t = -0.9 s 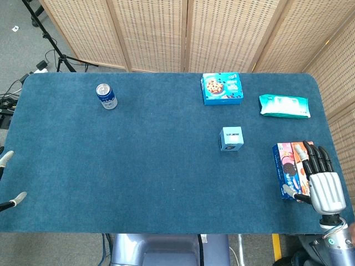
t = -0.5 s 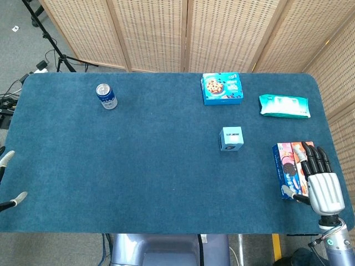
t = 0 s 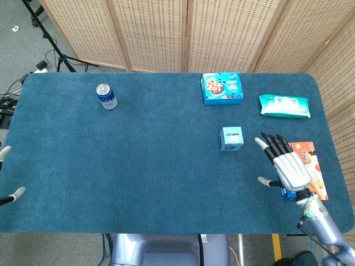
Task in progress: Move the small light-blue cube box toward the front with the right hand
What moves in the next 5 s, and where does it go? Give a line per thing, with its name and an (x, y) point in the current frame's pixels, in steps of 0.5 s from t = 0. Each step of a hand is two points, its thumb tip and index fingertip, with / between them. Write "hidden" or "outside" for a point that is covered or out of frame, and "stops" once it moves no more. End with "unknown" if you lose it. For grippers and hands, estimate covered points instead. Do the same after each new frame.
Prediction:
small light-blue cube box: (231, 139) (231, 139) (231, 139) (227, 142) (230, 174) (233, 187) (232, 180) (231, 174) (231, 174) (226, 177) (225, 192)
left robot hand: (24, 188)/(10, 147) (25, 185)/(10, 144) (24, 181)/(8, 141) (24, 181)/(8, 140) (25, 183)/(9, 142) stops
right robot hand: (259, 178)/(256, 139) (246, 153)/(237, 117) (235, 151)/(226, 120) (228, 151)/(223, 128) (228, 183)/(226, 157) (234, 193)/(221, 158) (236, 190)/(221, 153) (236, 193)/(221, 157) (233, 187)/(220, 156) (228, 189)/(218, 161) (226, 199)/(216, 174)

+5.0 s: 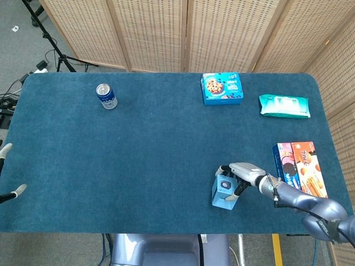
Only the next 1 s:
small light-blue cube box: (225, 192) (225, 192) (228, 184)
right robot hand: (226, 199)/(216, 174) (225, 200)/(214, 166) (226, 188)/(215, 152)

